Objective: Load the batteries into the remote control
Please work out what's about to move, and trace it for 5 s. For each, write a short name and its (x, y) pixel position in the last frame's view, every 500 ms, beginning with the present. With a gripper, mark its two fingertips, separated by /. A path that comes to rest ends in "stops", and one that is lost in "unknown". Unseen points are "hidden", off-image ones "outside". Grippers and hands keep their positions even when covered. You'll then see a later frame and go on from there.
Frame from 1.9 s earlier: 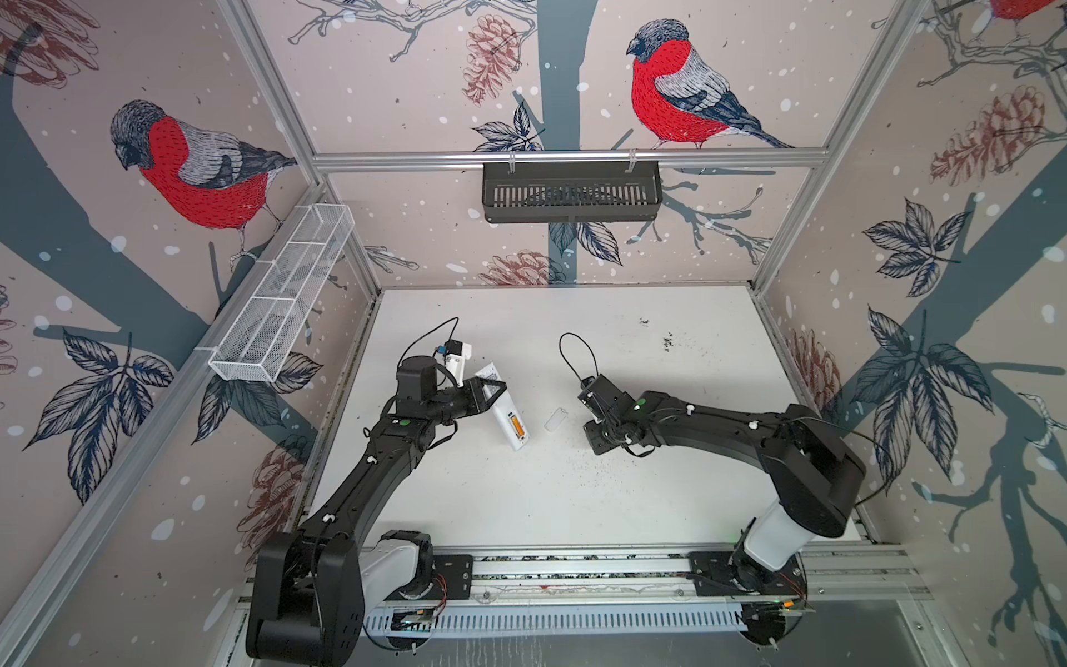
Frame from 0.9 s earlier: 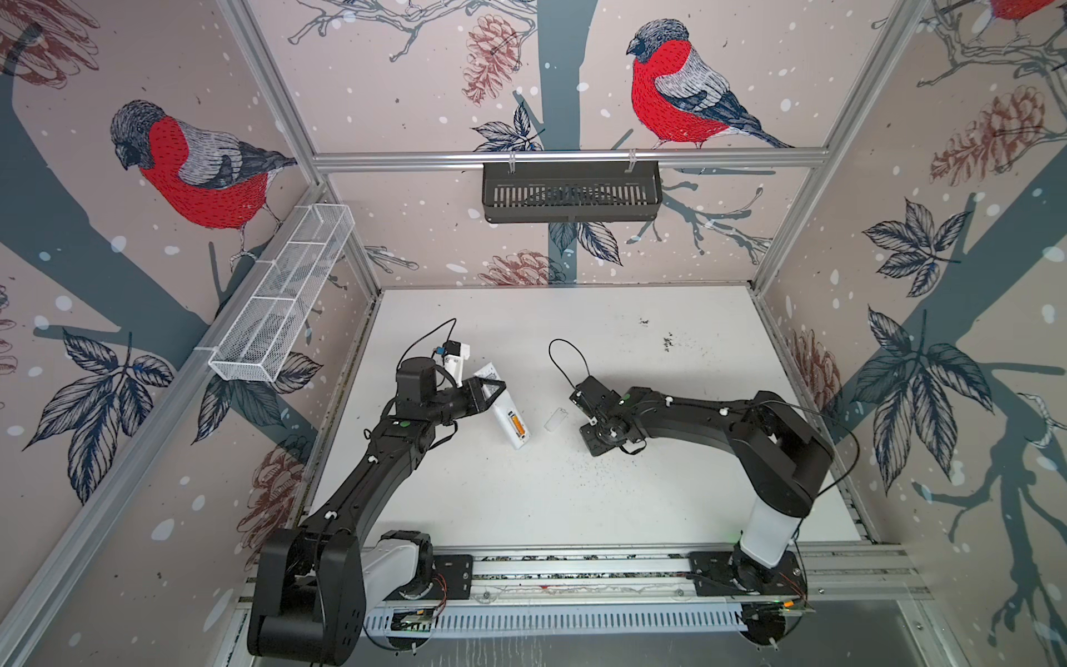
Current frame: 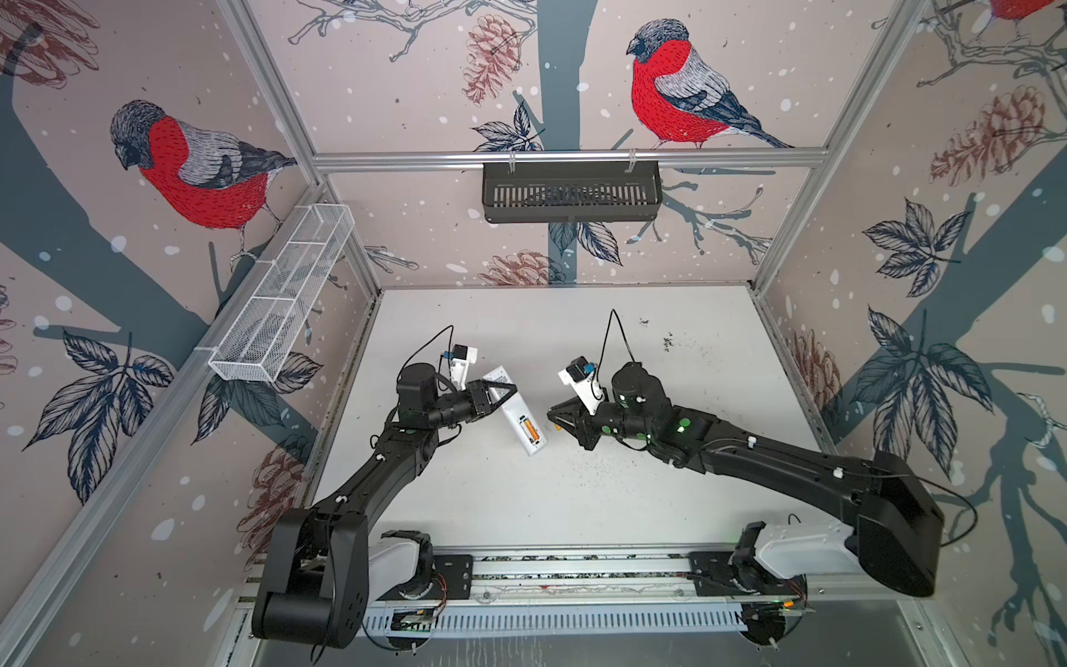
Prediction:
white remote control: (514, 410) (518, 409) (519, 408) (517, 407) (515, 405) (490, 394) (488, 399) (493, 405) (501, 410) (512, 419) (524, 422)
orange battery: (557, 427) (537, 437) (537, 437) hidden (555, 494) (579, 534) hidden hidden hidden hidden (554, 444)
orange battery: (530, 430) (535, 432) (537, 432) hidden (532, 427) (505, 414) (504, 419) (508, 425) (516, 430) (527, 439) (539, 442)
robot's left gripper: (513, 390)/(516, 388) (520, 387)/(520, 386) (521, 386)/(520, 384) (519, 381)/(519, 380) (518, 385)/(519, 384) (486, 376)/(491, 374) (482, 381)/(487, 379) (490, 385)/(496, 384) (501, 392)/(506, 391) (511, 401)/(516, 399) (525, 402)/(527, 401)
robot's right gripper: (548, 416)/(551, 412) (530, 428)/(532, 423) (528, 427)/(530, 421) (524, 430)/(527, 422) (530, 432)/(533, 426) (560, 469)/(570, 455) (589, 527)/(603, 516) (603, 532)/(614, 524) (604, 529)/(611, 525) (581, 493)/(586, 489) (547, 438)/(551, 433)

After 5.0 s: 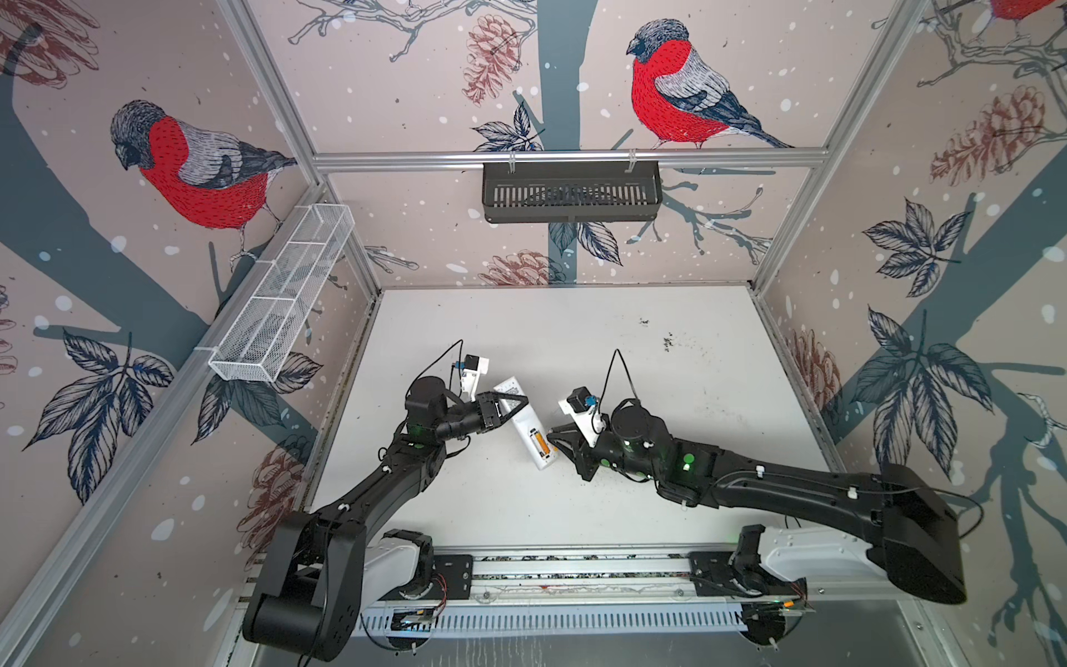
orange battery: (554, 444) (545, 442) hidden (540, 439) (544, 440) (543, 439) (542, 436) stops
robot's right gripper: (548, 437)/(551, 432) (539, 434)/(542, 429) (535, 440)/(538, 434) (535, 434)/(547, 414) (530, 422)/(545, 406) (532, 430)/(546, 421) (532, 434)/(544, 425) (534, 436)/(544, 427) (534, 425)/(542, 415) (533, 428)/(541, 421) (532, 438)/(543, 427)

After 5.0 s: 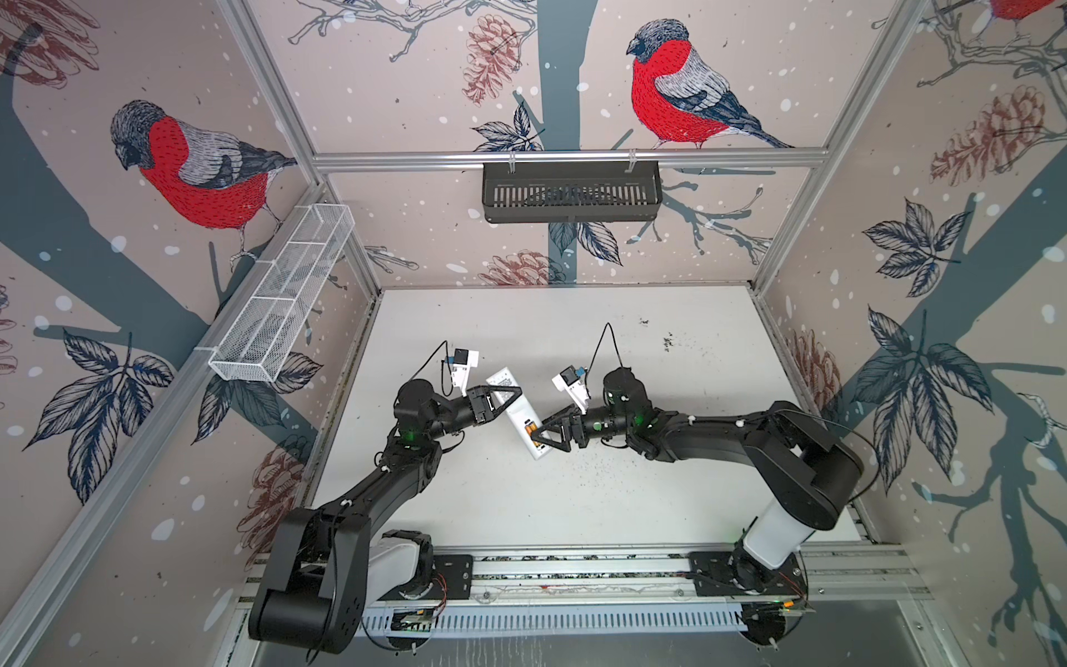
white remote control: (518, 414) (512, 407) (490, 404) (487, 410) (487, 413) (487, 414) (487, 414) (487, 414) (490, 415) (499, 417) (500, 412)
orange battery: (535, 432) (530, 427) (505, 424) (502, 432) (502, 435) (502, 435) (502, 435) (502, 435) (506, 437) (518, 435) (522, 429)
orange battery: (532, 434) (527, 429) (502, 425) (499, 434) (499, 437) (499, 437) (499, 437) (499, 437) (503, 438) (514, 437) (518, 430)
white battery cover: hidden (557, 419) hidden hidden (557, 419) hidden hidden hidden hidden (544, 412) (533, 409)
robot's left gripper: (520, 392)/(521, 391) (512, 385)/(514, 383) (487, 384)/(492, 383) (484, 392)/(490, 390) (485, 394)/(491, 393) (485, 393)/(491, 393) (484, 393)/(490, 393) (484, 394)/(490, 393) (487, 397)/(492, 396) (496, 399)/(500, 397) (495, 392)/(497, 389)
robot's right gripper: (532, 437)/(542, 427) (540, 434)/(553, 423) (547, 423)/(568, 419) (544, 426)/(568, 423) (519, 413)/(544, 408) (522, 423)/(544, 413) (534, 423)/(547, 416) (533, 421)/(543, 415) (554, 422)/(563, 416) (544, 420)/(552, 413) (529, 418)/(536, 410)

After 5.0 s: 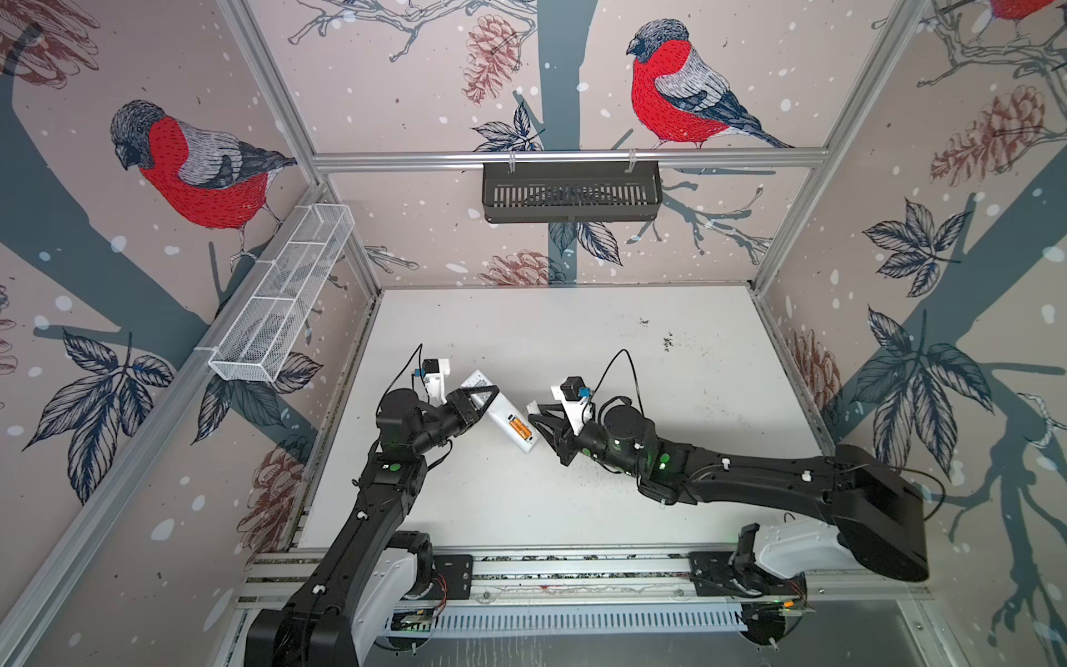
white remote control: (500, 412) (499, 409) (499, 409) (500, 409) (504, 409) (514, 411) (521, 416) (524, 417) (526, 417) (530, 411) (556, 390)
white battery cover: (533, 409) (523, 412) (520, 414) (521, 419) (524, 427) (531, 435) (536, 439) (539, 442) hidden hidden hidden
robot's left gripper: (495, 392)/(497, 389) (493, 390)/(496, 387) (494, 389)/(496, 386) (494, 390)/(496, 387) (496, 389)/(498, 386) (515, 390)/(517, 389) (522, 392)/(524, 393) (528, 397)/(530, 400) (532, 397)/(534, 401) (531, 393)/(538, 405) (510, 379)/(534, 384)
robot's right gripper: (529, 418)/(536, 410) (519, 421)/(526, 412) (517, 423)/(525, 414) (517, 425)/(524, 415) (522, 432)/(536, 412) (534, 424)/(547, 399) (535, 438)/(542, 418) (534, 446)/(533, 427) (532, 445)/(529, 437) (535, 440)/(534, 435) (559, 412)/(562, 409)

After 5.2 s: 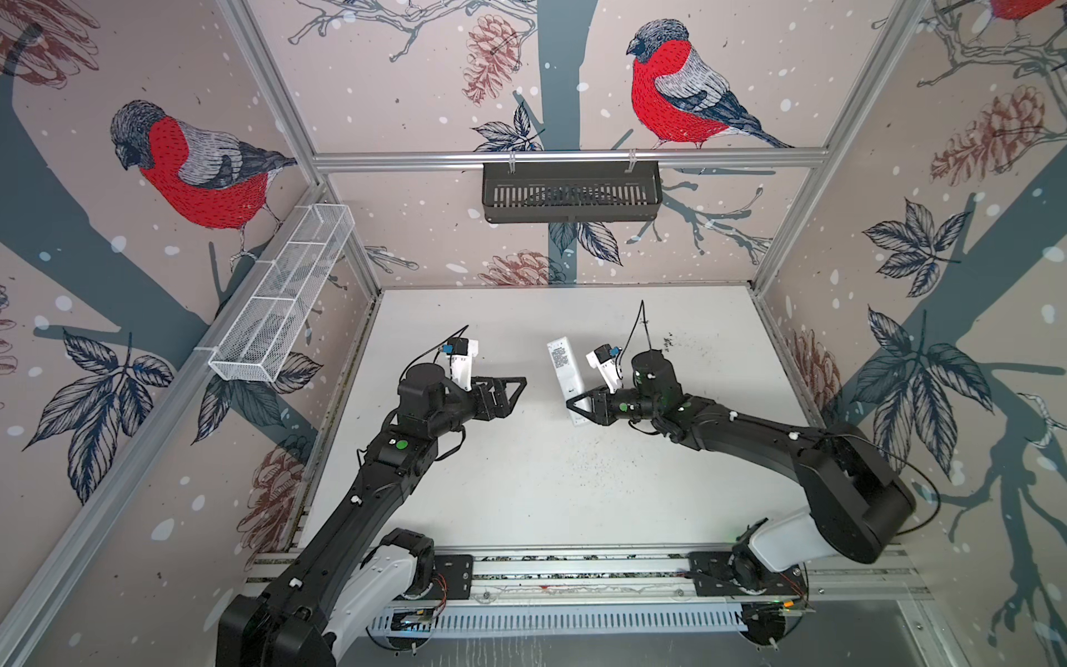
white remote control: (568, 380) (582, 388) stops
robot's left gripper: (495, 380)/(525, 381) (484, 384)/(518, 383) (480, 382)/(515, 382) (482, 381)/(516, 380) (492, 366)/(526, 370) (432, 369)/(473, 365) (408, 385)/(449, 376) (400, 377)/(442, 367) stops
robot's right gripper: (568, 403)/(573, 401) (595, 407)/(604, 406) (588, 405)/(604, 402) (577, 404)/(606, 397) (624, 380)/(663, 375) (679, 364)/(723, 365) (694, 368)/(738, 372) (713, 371)/(758, 382) (721, 366)/(768, 379) (736, 368)/(780, 384) (707, 373)/(750, 383)

